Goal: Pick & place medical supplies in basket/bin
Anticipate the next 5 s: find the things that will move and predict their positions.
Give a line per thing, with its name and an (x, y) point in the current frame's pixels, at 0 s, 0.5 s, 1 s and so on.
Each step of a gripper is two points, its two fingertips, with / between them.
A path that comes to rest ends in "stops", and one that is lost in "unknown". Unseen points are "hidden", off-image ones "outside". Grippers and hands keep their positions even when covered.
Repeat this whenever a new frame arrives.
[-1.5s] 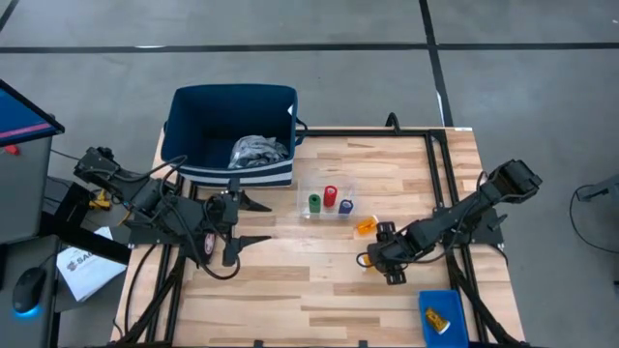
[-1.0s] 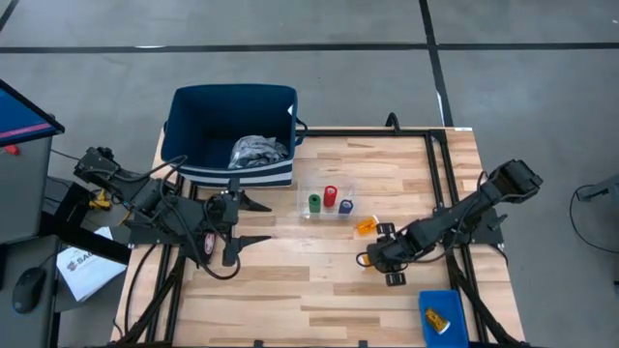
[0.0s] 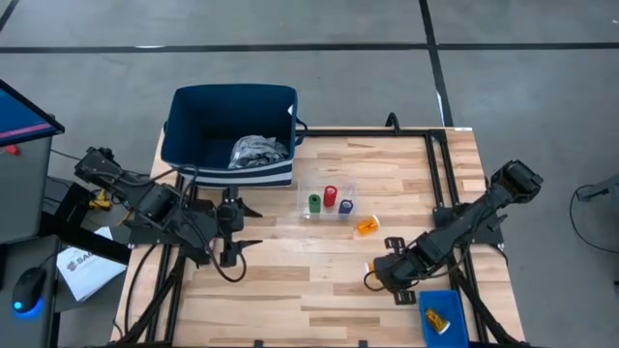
orange pill bottle with white cap: (377, 267) (376, 266) (375, 264) (374, 263) (380, 276) (386, 288) (434, 314) hidden hidden hidden (445, 317)
robot's right gripper: (388, 280)/(387, 273) (385, 274)/(384, 255) (380, 269)/(380, 252) (378, 266)/(377, 252) (377, 266)/(377, 255) (392, 292)/(391, 280) (444, 331)/(442, 317) (459, 313)/(456, 297) (460, 311)/(457, 292) (441, 309)/(441, 291) (442, 297)/(443, 284)

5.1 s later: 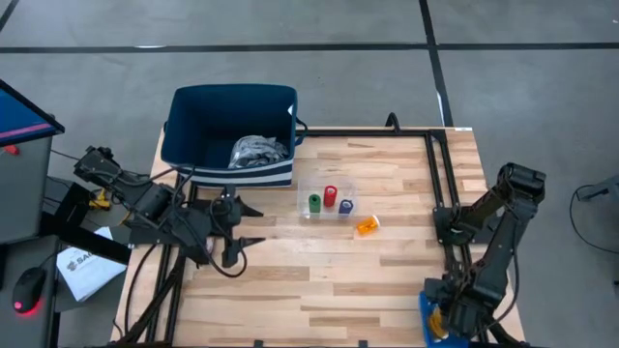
orange pill bottle with white cap: (368, 225) (368, 225) (368, 225) (368, 225) hidden hidden hidden hidden (382, 250) stops
robot's left gripper: (265, 215)/(267, 237) (265, 215)/(267, 237) (264, 214)/(267, 236) (264, 217)/(266, 239) (263, 219)/(266, 241) (263, 219)/(266, 241) (264, 221)/(266, 242) (264, 223)/(265, 245) (266, 225)/(267, 247) (267, 231)/(266, 253) (267, 231)/(266, 253)
robot's right gripper: (444, 304)/(445, 291) (439, 296)/(442, 281) (387, 267)/(391, 250) (378, 242)/(374, 226) (373, 235)/(369, 220) (375, 251)/(371, 236) (373, 271)/(369, 256) (358, 262)/(360, 246) (373, 260)/(390, 257) (372, 266)/(390, 265) (379, 258)/(397, 258)

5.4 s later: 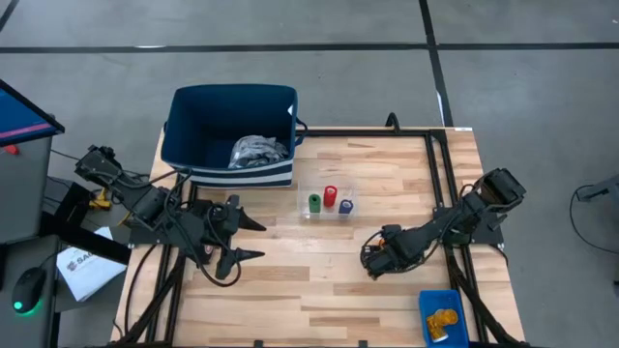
orange pill bottle with white cap: (384, 246) (384, 246) (384, 246) (385, 246) hidden (435, 309) (436, 307) (435, 306) hidden hidden hidden
robot's left gripper: (267, 230)/(266, 253) (267, 231)/(266, 253) (267, 230)/(266, 253) (267, 231)/(266, 253) (267, 231)/(266, 253) (267, 230)/(266, 252) (267, 228)/(267, 251) (232, 200)/(234, 218) (261, 202)/(259, 212) (237, 205)/(235, 214) (242, 204)/(242, 212)
robot's right gripper: (379, 257)/(396, 257) (380, 255)/(397, 255) (382, 254)/(393, 255) (391, 266)/(402, 264) (421, 303)/(433, 299) (444, 322)/(457, 317) (440, 317)/(458, 309) (434, 314)/(452, 307) (422, 310)/(440, 303) (386, 310)/(402, 306) (366, 309)/(380, 303)

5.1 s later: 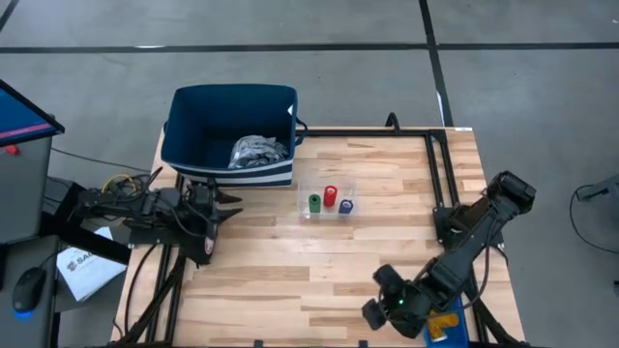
robot's right gripper: (363, 313)/(376, 305) (305, 270)/(310, 255) (300, 234)/(300, 215) (366, 225)/(363, 207) (388, 225)/(385, 207) (389, 217)/(390, 198) (388, 211)/(389, 194) stops

